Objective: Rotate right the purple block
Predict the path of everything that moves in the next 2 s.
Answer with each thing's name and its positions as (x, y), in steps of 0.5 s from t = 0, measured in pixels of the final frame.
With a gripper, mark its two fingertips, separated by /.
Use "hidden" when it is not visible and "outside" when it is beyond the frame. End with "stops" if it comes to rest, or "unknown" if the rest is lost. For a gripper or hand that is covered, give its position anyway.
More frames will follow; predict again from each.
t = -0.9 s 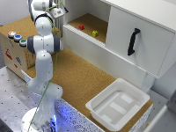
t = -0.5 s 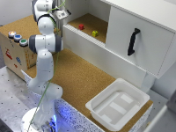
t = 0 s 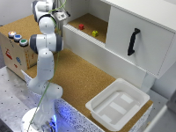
gripper: (54, 26)/(47, 29) (54, 26)/(47, 28) (51, 27)/(49, 28) (52, 26)/(49, 27) (53, 26)/(49, 25)

